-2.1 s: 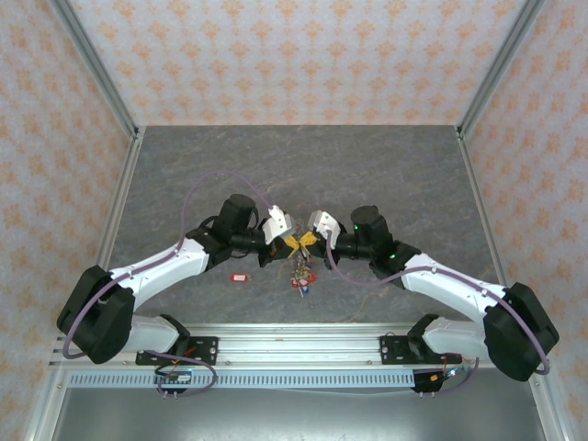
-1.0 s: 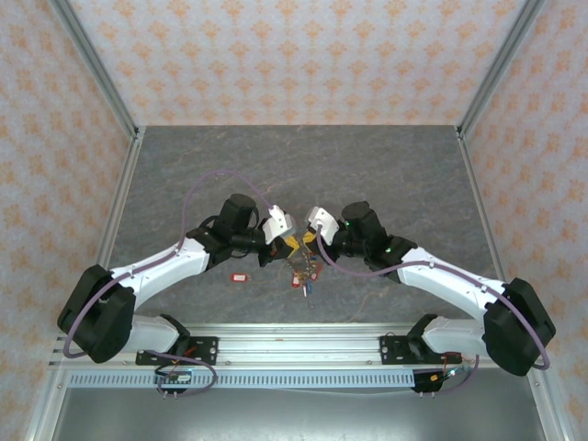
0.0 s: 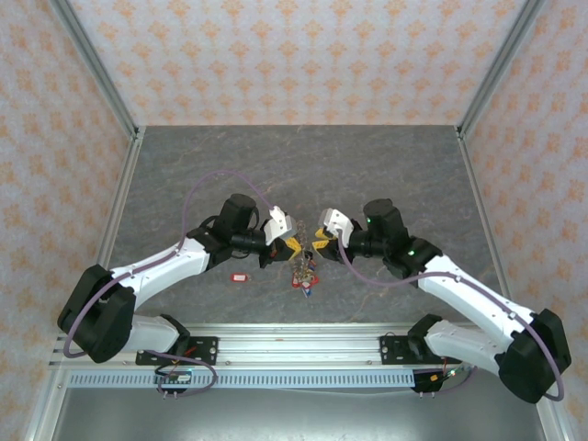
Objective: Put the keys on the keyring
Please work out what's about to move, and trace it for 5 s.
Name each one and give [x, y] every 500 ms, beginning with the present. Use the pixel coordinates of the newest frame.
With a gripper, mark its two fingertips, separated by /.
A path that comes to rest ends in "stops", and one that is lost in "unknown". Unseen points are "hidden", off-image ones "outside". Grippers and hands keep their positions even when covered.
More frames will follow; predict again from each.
robot's right gripper: [314, 244]/[317, 236] [309, 251]/[310, 244] [307, 251]/[308, 245] [307, 247]/[307, 247] stops

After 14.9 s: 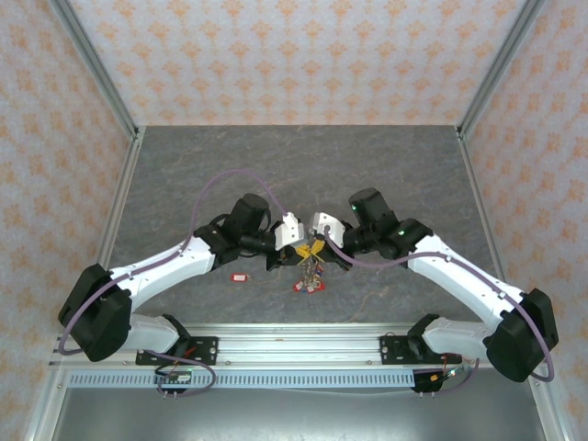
robot's right gripper: [314, 251]/[314, 251] [313, 251]/[313, 251] [315, 253]/[315, 249] [315, 251]/[315, 251] [315, 249]/[315, 249] [317, 251]/[318, 249] [320, 253]/[322, 249] [320, 249]/[323, 241] [320, 252]/[320, 251] [319, 254]/[320, 252] [318, 251]/[320, 244]

